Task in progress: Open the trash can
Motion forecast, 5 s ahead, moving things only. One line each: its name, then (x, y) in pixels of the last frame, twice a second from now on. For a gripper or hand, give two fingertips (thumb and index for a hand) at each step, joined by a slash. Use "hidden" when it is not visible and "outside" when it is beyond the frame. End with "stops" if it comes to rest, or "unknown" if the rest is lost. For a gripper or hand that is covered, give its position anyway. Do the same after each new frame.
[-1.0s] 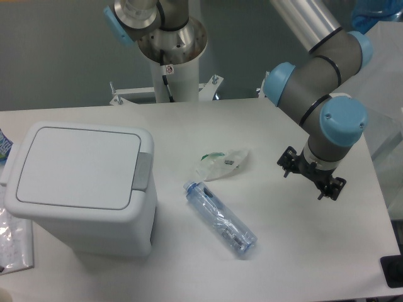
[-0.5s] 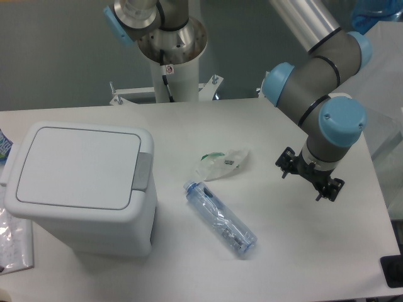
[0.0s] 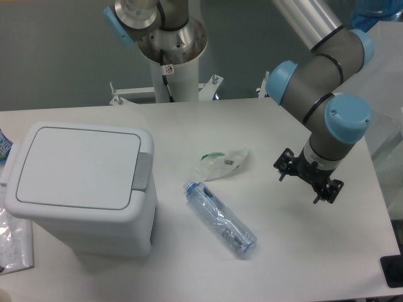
white trash can lid: (79, 168) (79, 168) (79, 168) (79, 168) (79, 168) (79, 168) (79, 168) (78, 166) (23, 139) (20, 139) (19, 139)
human hand: outside outside outside outside (5, 296)/(30, 301) (22, 297)/(48, 300) (27, 287)/(36, 286) (57, 284)/(42, 281) outside outside outside
gripper: (315, 199)/(283, 179) (314, 199)/(283, 178) (314, 199)/(282, 179) (282, 204)/(246, 186) (225, 206)/(184, 186) (187, 191)/(144, 167) (185, 194)/(143, 170) (190, 196)/(149, 174) (191, 196)/(150, 174) (233, 194)/(191, 175) (284, 192)/(246, 174)

